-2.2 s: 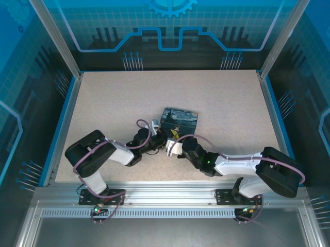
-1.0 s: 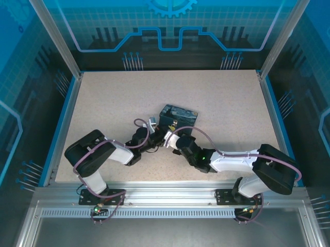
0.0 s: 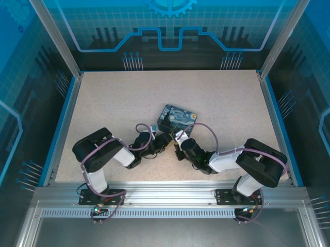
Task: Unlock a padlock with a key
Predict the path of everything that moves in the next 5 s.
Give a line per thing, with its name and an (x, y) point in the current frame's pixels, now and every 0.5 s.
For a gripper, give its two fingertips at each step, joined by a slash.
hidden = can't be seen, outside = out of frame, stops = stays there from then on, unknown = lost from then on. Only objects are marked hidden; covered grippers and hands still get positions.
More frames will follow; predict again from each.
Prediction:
blue Starry Night tin box: (177, 120) (179, 121) (181, 121) (182, 120) (180, 121) (175, 123) (169, 126) stops
small blue padlock: (174, 138) (178, 138) (181, 137) (184, 136) (184, 137) (181, 138) (177, 140) (175, 142) (173, 143) (172, 143) (171, 142)
small silver key: (175, 143) (179, 142) (182, 141) (185, 141) (185, 141) (181, 142) (178, 144) (175, 145) (172, 147) stops
robot's left gripper: (170, 138)/(172, 135) (157, 129)/(163, 123) (151, 118)/(163, 115) (156, 122)/(167, 119) (156, 122)/(167, 120) (151, 129)/(161, 127) (146, 133)/(157, 131) stops
robot's right gripper: (178, 141)/(178, 141) (181, 142)/(181, 142) (184, 141)/(185, 141) (187, 141)/(187, 141) (189, 141)/(189, 141) (191, 140)/(196, 141) (180, 139)/(188, 139) (172, 143)/(179, 142) (174, 142)/(180, 141) (171, 141)/(177, 140) (170, 139)/(174, 139)

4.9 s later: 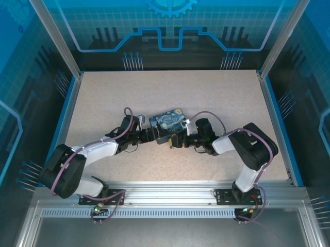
blue Starry Night tin box: (169, 126) (169, 126) (170, 127) (170, 127) (169, 127) (168, 127) (167, 127) (164, 123) (163, 119) stops
small blue padlock: (171, 142) (171, 143) (171, 144) (174, 145) (176, 143) (178, 140) (179, 135) (185, 136) (186, 152) (185, 157) (183, 155)
small silver key: (171, 147) (169, 148) (171, 149) (173, 150) (175, 148) (176, 144) (178, 140) (184, 141) (186, 158) (186, 162) (185, 160)
robot's left gripper: (145, 134)/(156, 132) (145, 134)/(156, 132) (145, 134)/(156, 132) (145, 134)/(155, 132) (146, 135)/(157, 133) (149, 137)/(160, 136) (149, 137)/(160, 135) (143, 133)/(154, 130) (137, 126)/(149, 123) (129, 126)/(142, 123) (126, 129)/(141, 127)
robot's right gripper: (170, 140)/(175, 139) (170, 139)/(174, 139) (172, 140)/(173, 140) (175, 141)/(175, 141) (178, 139)/(178, 139) (181, 135)/(181, 135) (183, 131)/(183, 131) (188, 131)/(188, 131) (187, 147)/(187, 147) (186, 151)/(186, 151) (180, 149)/(183, 148)

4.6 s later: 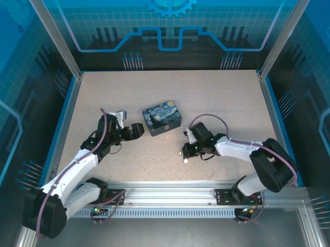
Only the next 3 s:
robot's left gripper: (127, 128)/(141, 126) (126, 129)/(140, 127) (118, 127)/(135, 125) (99, 126)/(118, 123) (99, 124)/(119, 122) (104, 120)/(122, 120) (107, 115)/(124, 115)
robot's right gripper: (185, 151)/(185, 151) (181, 147)/(186, 147) (200, 127)/(212, 126) (222, 127)/(241, 129) (221, 123)/(239, 125) (217, 116)/(234, 116) (216, 114)/(233, 114)

